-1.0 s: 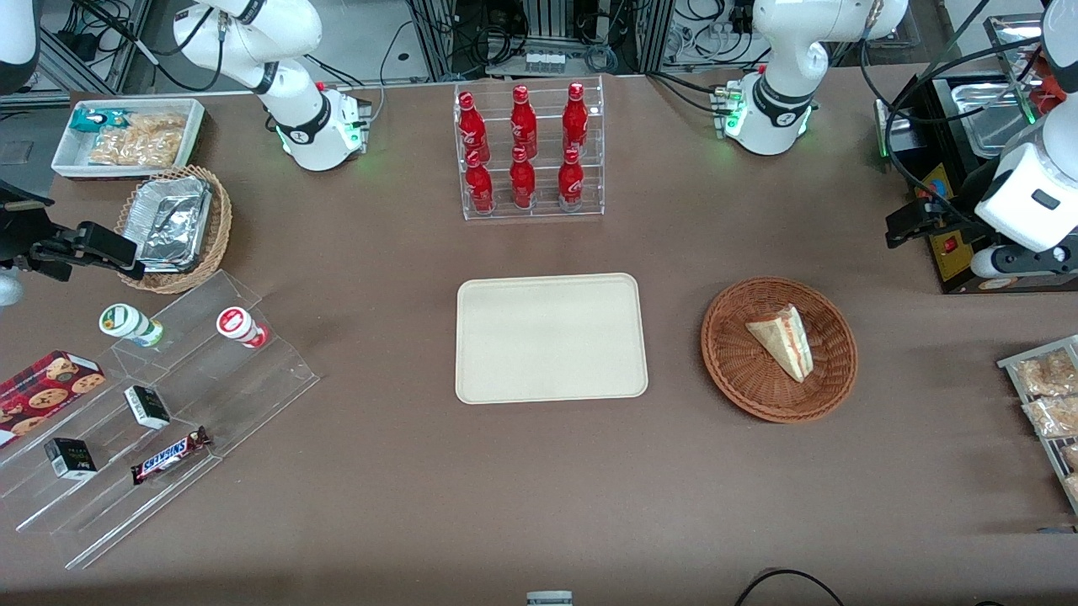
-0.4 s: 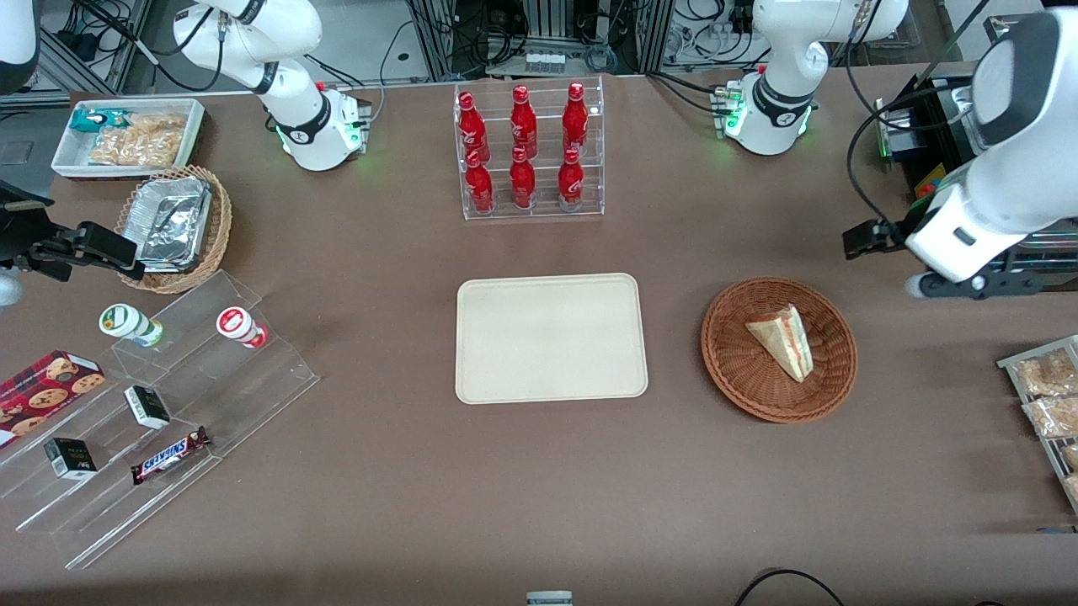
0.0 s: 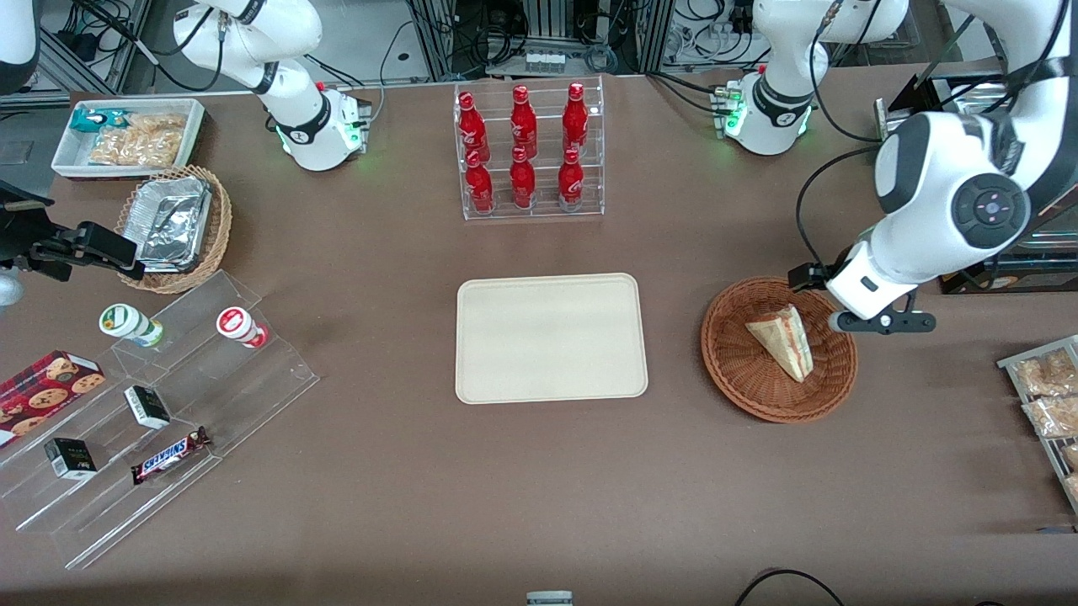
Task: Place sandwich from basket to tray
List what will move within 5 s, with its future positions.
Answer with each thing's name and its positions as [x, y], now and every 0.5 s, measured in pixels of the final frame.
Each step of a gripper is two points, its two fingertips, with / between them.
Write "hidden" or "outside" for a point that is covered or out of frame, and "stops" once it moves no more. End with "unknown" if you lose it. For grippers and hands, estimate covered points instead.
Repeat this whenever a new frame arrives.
wrapped triangular sandwich: [783, 340] [783, 340] [783, 340] [783, 340] [785, 346] [752, 347] [662, 348] [584, 341] [560, 340] stops
gripper: [799, 288]/[854, 288] [782, 313]/[828, 301] [778, 335]/[813, 310] [773, 343]/[799, 317] [782, 338]/[789, 331] [759, 331]/[767, 330] [662, 332]/[670, 331] [586, 320]/[593, 320] [558, 323]/[566, 322] [547, 330]/[562, 327] [539, 337]/[585, 327]

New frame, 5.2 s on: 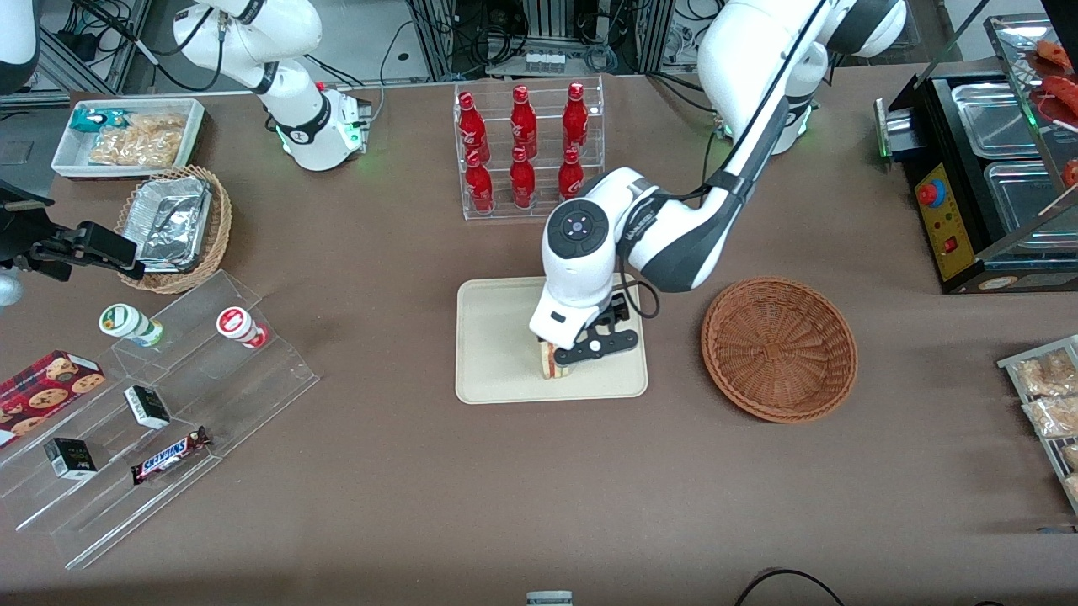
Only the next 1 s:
gripper: [558, 341]/[607, 329] [629, 337]/[680, 327] [741, 297]/[799, 294]

